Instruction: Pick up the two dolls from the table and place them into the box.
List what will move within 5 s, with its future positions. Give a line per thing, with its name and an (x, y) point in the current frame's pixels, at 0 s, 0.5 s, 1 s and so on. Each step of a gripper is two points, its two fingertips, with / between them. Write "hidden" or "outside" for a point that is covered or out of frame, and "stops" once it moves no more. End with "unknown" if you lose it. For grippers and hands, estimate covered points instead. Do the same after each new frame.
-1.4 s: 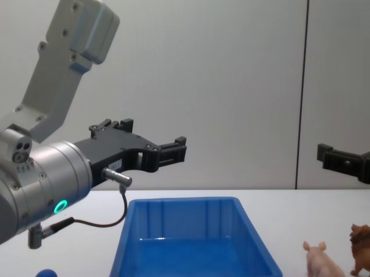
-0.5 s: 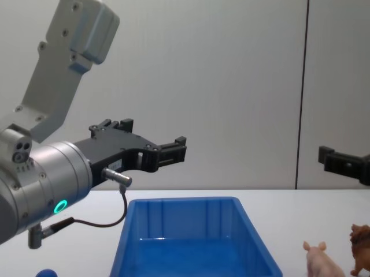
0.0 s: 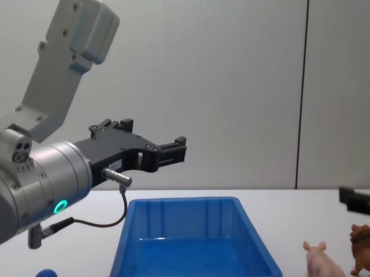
brown toy lion: (365, 252) (365, 252) (365, 252) (360, 231) (350, 198) (340, 164) (301, 187) (255, 224) (208, 261) stops
robot's right gripper: (341, 197)/outside (360, 244)/outside outside outside outside (346, 184)/(359, 182) (288, 146)/(300, 143) (209, 165)/(225, 160) (176, 182)/(209, 169) (212, 178)/(249, 163) (253, 199)/(292, 186)

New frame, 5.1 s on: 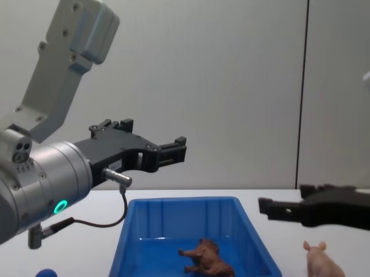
pink toy pig: (323, 264) (323, 264) (323, 264) (322, 262) (322, 255) (308, 208) (261, 169) (207, 206) (172, 243) (158, 259) (158, 259)
robot's right gripper: (260, 206)/(299, 193) (287, 240)/(328, 225) (297, 267)/(339, 253) outside outside/(327, 276) (300, 223)/(316, 220) (246, 173)/(261, 169) (195, 184)/(217, 179) (195, 186)/(232, 176) (258, 184)/(295, 172) (292, 187)/(330, 174)

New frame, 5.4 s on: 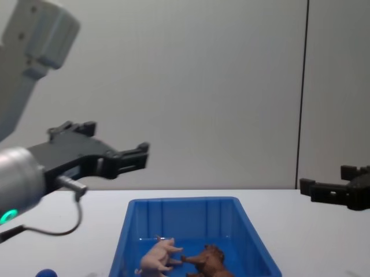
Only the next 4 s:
blue round-headed toy: (46, 276) (46, 276) (46, 276) (46, 276) (45, 275) (53, 255) (67, 222) (123, 174) (176, 224)
robot's left gripper: (92, 130)/(142, 151) (40, 172)/(91, 194) (23, 226)/(74, 249) (20, 269)/outside outside outside (56, 233)/(74, 242) (119, 169)/(135, 179) (173, 144)/(209, 166)

